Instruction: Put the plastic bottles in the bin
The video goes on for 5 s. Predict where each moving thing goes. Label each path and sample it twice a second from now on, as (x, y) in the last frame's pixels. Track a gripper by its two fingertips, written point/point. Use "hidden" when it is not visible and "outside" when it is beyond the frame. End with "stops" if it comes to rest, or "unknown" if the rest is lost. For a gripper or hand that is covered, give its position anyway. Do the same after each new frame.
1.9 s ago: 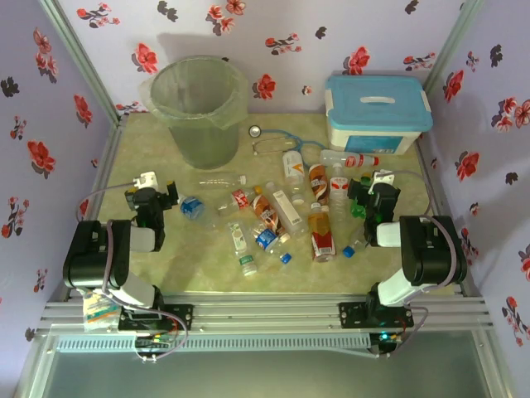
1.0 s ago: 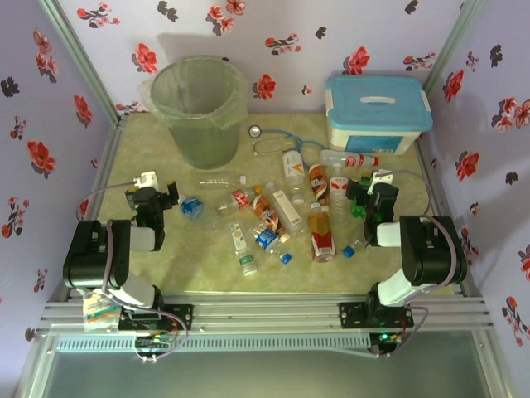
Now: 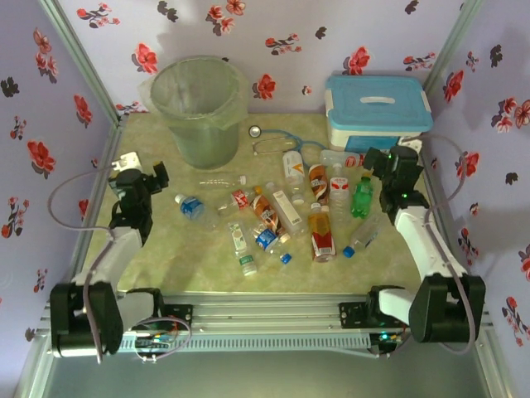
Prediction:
clear bottle with blue cap: (362, 237) (362, 237) (362, 237) (363, 236) (334, 196) (280, 192) (263, 190) (257, 183) (227, 131) (186, 78) (190, 88)
robot's left gripper: (124, 174)/(155, 164) (161, 187)/(188, 174) (175, 192)/(198, 177) (177, 192)/(200, 176) (191, 181)/(210, 165) (236, 175)/(252, 164) (258, 179)/(270, 170) (259, 173)/(267, 167) (217, 110)/(226, 105) (173, 63)/(184, 58) (182, 76)/(194, 74)
robot's right gripper: (377, 153)/(407, 165) (363, 210)/(392, 225) (348, 234)/(371, 250) (351, 236)/(365, 247) (334, 203)/(349, 207) (266, 209)/(278, 202) (258, 202)/(269, 195) (252, 203)/(274, 189) (283, 183)/(310, 174) (324, 185)/(355, 189) (344, 196)/(377, 204)

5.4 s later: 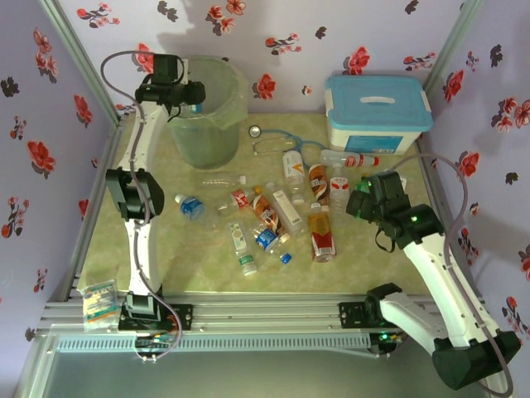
green soda bottle: (362, 197) (362, 197) (362, 197) (362, 197) (362, 197) (363, 197) (358, 183) (316, 177) (265, 175) (243, 173) (238, 168)
robot's left gripper: (189, 94)/(200, 93) (188, 105)/(207, 103) (189, 107)/(211, 106) (176, 78)/(205, 78) (161, 105)/(195, 106) (178, 176)/(207, 171) (193, 175)/(219, 167) (219, 170)/(239, 163) (233, 171)/(248, 162) (245, 171)/(255, 164) (244, 167)/(253, 161)
robot's right gripper: (358, 201)/(391, 212) (367, 207)/(397, 221) (369, 202)/(395, 216) (359, 197)/(378, 207) (354, 196)/(372, 205) (355, 199)/(369, 206) (359, 188)/(373, 194) (280, 189)/(291, 186) (248, 191)/(256, 183) (238, 188)/(246, 179) (235, 187)/(248, 174)

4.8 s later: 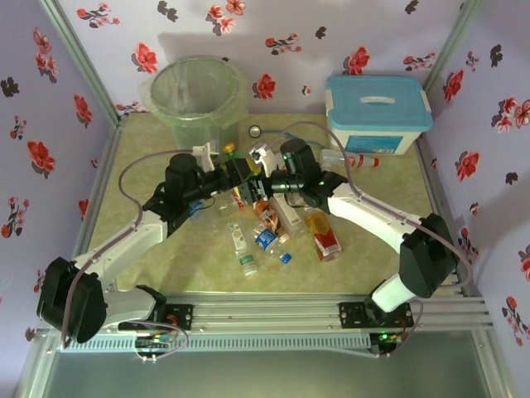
green soda bottle: (242, 172) (233, 161) (215, 126) (198, 90) (193, 93) hidden hidden hidden hidden hidden hidden
amber and red tea bottle: (323, 234) (323, 234) (323, 234) (323, 234) (323, 234) (323, 234) (323, 234) (323, 234) (322, 234) (314, 223) (295, 197)
robot's left gripper: (245, 170)/(254, 165) (234, 156)/(243, 150) (185, 83)/(199, 76) (182, 74)/(197, 68) (188, 98)/(203, 95) (191, 106)/(208, 104) (187, 107)/(211, 104) (181, 91)/(208, 88) (155, 71)/(188, 69) (167, 168)/(194, 158) (194, 172)/(216, 160)
robot's right gripper: (236, 188)/(246, 179) (245, 188)/(264, 171) (304, 188)/(331, 183) (329, 194)/(359, 197) (338, 200)/(368, 205) (341, 199)/(371, 207) (342, 204)/(372, 212) (322, 225)/(351, 227) (314, 239)/(343, 240) (317, 245)/(335, 247) (311, 221)/(328, 222)

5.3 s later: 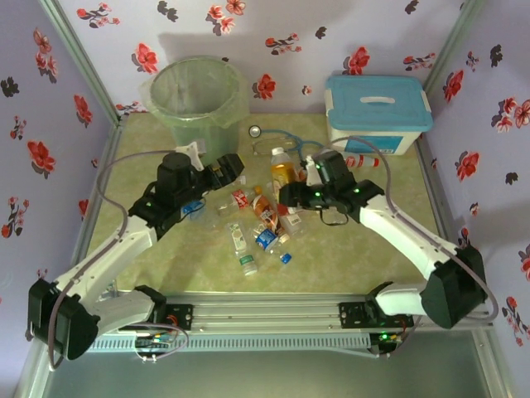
amber and red tea bottle: (284, 182) (256, 184) (253, 182) (239, 157) (224, 132) (209, 106) (189, 78) (189, 84) (196, 106) hidden hidden
robot's left gripper: (222, 170)/(242, 159) (244, 173)/(263, 163) (249, 174)/(262, 167) (250, 174)/(262, 166) (239, 152)/(251, 145) (181, 92)/(194, 84) (166, 57)/(180, 51) (182, 84)/(196, 80) (184, 95)/(210, 90) (182, 84)/(209, 78) (152, 76)/(184, 72)
robot's right gripper: (280, 198)/(295, 199) (255, 200)/(269, 199) (252, 197)/(266, 196) (249, 199)/(269, 196) (265, 189)/(290, 186) (285, 194)/(309, 198) (292, 197)/(318, 201) (303, 204)/(329, 209) (309, 207)/(337, 210) (326, 204)/(356, 208) (334, 202)/(358, 204)

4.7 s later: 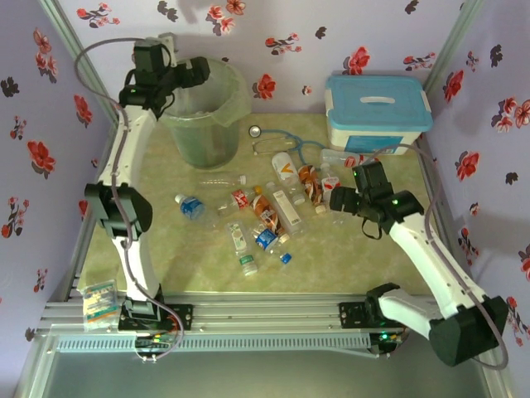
square clear bottle with white label: (286, 210) (286, 210) (286, 210) (287, 210) (289, 209) (287, 193) (267, 185) (265, 186) (261, 181) (255, 163) (211, 107)
robot's left gripper: (175, 70)/(203, 65) (161, 134)/(190, 127) (188, 209)/(208, 194) (194, 206)/(212, 190) (199, 200)/(215, 183) (202, 195)/(216, 178) (240, 186)/(251, 171) (259, 176)/(267, 166) (260, 176)/(267, 168) (248, 145)/(261, 141) (199, 83)/(217, 82)
robot's right gripper: (338, 199)/(366, 204) (314, 201)/(336, 200) (286, 219)/(307, 214) (287, 227)/(303, 223) (290, 226)/(304, 223) (293, 211)/(307, 207) (272, 209)/(284, 205) (267, 212)/(279, 207) (262, 214)/(286, 204) (290, 192)/(318, 183) (293, 200)/(321, 196)

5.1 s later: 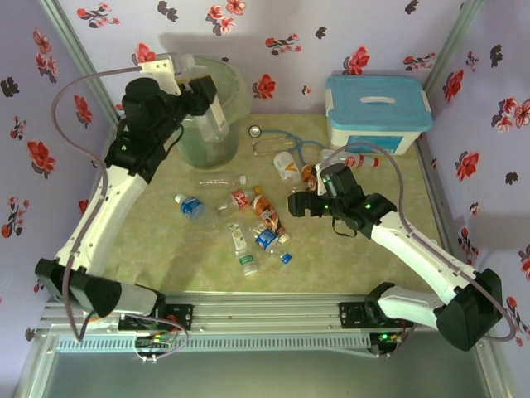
square clear bottle with white label: (205, 99) (190, 75) (196, 88) (203, 104) (207, 111) stops
robot's left gripper: (192, 79)/(209, 76) (171, 55)/(188, 50) (189, 80)/(204, 75) (199, 106)/(213, 100) (196, 108)/(220, 98) (193, 103)/(218, 95) (175, 82)/(203, 77) (153, 156)/(182, 148) (177, 203)/(196, 189) (180, 198)/(197, 183) (199, 180)/(210, 167)
robot's right gripper: (293, 201)/(322, 197) (300, 207)/(328, 204) (303, 215)/(332, 211) (301, 215)/(330, 212) (303, 213)/(331, 210) (308, 207)/(338, 206) (295, 199)/(322, 194) (281, 188)/(303, 181) (282, 192)/(303, 184) (284, 192)/(300, 186) (288, 192)/(304, 186)

